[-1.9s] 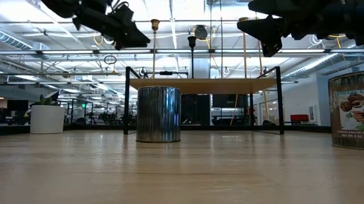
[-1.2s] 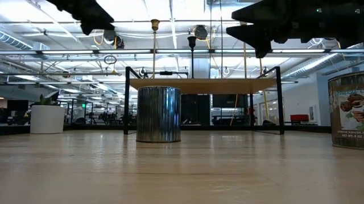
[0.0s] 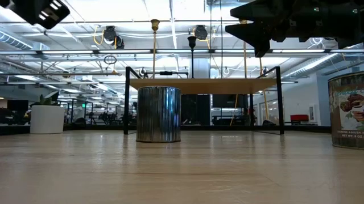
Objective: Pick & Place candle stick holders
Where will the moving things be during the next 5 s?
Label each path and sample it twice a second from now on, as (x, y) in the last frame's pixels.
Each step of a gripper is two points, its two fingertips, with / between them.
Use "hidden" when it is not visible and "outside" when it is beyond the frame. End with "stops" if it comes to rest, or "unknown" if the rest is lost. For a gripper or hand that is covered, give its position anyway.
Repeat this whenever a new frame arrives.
silver labelled candle tin: hidden hidden hidden hidden hidden (33, 61) (140, 30) (158, 46) (157, 59) (154, 63) (153, 63)
robot's left gripper: (33, 25)/(4, 8) (4, 34)/outside outside outside outside (77, 50)/(77, 50) (151, 19)/(151, 19) (154, 39)/(154, 39) (152, 51)/(152, 51) (151, 58)/(152, 58) (151, 58)/(152, 58)
robot's right gripper: (231, 17)/(228, 30) (232, 18)/(228, 31) (232, 19)/(228, 32) (232, 19)/(228, 29) (232, 18)/(228, 29) (231, 15)/(228, 27) (232, 26)/(228, 36) (234, 37)/(230, 47) stops

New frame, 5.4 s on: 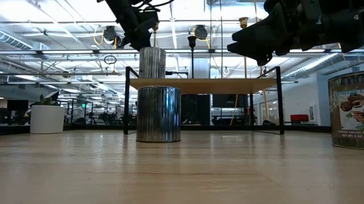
silver candle tin with orange label: (159, 114) (159, 114) (159, 114) (159, 114) (159, 114) (159, 114) (159, 114) (159, 114) (159, 114) (161, 114) (171, 114)
robot's left gripper: (151, 58)/(152, 58) (156, 54)/(159, 54) (158, 26)/(159, 24) (145, 2)/outside outside (94, 21)/(91, 19) (94, 7)/(92, 4) outside stops
robot's right gripper: (235, 39)/(231, 49) (235, 39)/(231, 49) (235, 39)/(231, 49) (234, 39)/(231, 50) (226, 33)/(223, 47) (181, 34)/(185, 48) (169, 38)/(175, 49) (177, 67)/(184, 73) (180, 84)/(187, 89) (186, 95)/(192, 99) (189, 97)/(189, 97)

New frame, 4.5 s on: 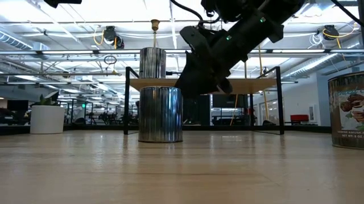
silver candle tin with orange label: (161, 114) (171, 114) (178, 113) (190, 113) (200, 110) (200, 93) (200, 76) (200, 62) (199, 62) (201, 62) (202, 62)
robot's right gripper: (186, 95)/(192, 99) (189, 97)/(189, 97) (188, 90)/(189, 92) (196, 98)/(198, 99) (199, 95)/(199, 95) (195, 41)/(195, 41) (204, 32)/(204, 32) (209, 52)/(209, 52) (207, 54)/(208, 55) (205, 54)/(209, 55) (198, 43)/(201, 44)

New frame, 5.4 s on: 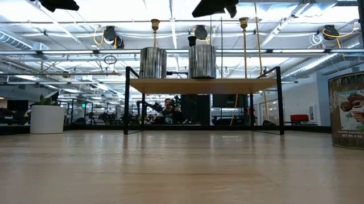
candle tin with brown floral label: (361, 111) (361, 111) (361, 111) (361, 111) (361, 111) (361, 111) (360, 111) (355, 111) (355, 111) (355, 112) (339, 111)
robot's right gripper: (197, 19)/(197, 19) (216, 56)/(216, 56) (213, 58)/(213, 58) (210, 57)/(210, 57) (215, 38)/(215, 42) (295, 55)/(294, 64) (337, 66)/(334, 73) (342, 73)/(339, 77) (339, 66)/(337, 71) (352, 96)/(350, 99) (342, 95)/(342, 95)

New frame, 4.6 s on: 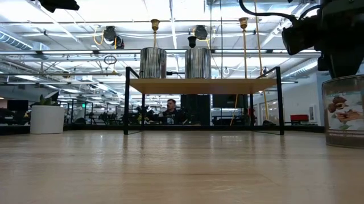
candle tin with brown floral label: (354, 112) (335, 111) (265, 84) (232, 51) (236, 57) (243, 59) (246, 61) (254, 60) (254, 60) (252, 61) (250, 62)
robot's right gripper: (354, 96)/(352, 99) (327, 93)/(327, 93) (271, 65)/(271, 65) (237, 31)/(237, 31) (243, 38)/(243, 38) (250, 41)/(250, 41) (254, 45)/(255, 45) (255, 46)/(256, 46) (254, 46)/(257, 46) (254, 54)/(258, 52) (248, 50)/(252, 49)

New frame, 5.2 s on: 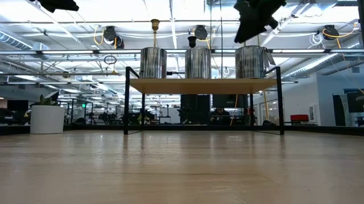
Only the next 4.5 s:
robot's left gripper: (79, 9)/(75, 6) (77, 9)/(73, 5) (77, 8)/(73, 5) (77, 9)/(73, 5) (77, 9)/(73, 5) outside (77, 1)/outside (78, 17)/(71, 16) (92, 42)/(87, 41) (95, 47)/(91, 46)
robot's right gripper: (239, 42)/(243, 42) (240, 28)/(241, 32) (252, 59)/(252, 59) (252, 60)/(252, 60) (249, 58)/(249, 58) (249, 7)/(249, 7) (269, 17)/(269, 17) (285, 26)/(285, 26) (288, 36)/(288, 36) (286, 51)/(286, 51)

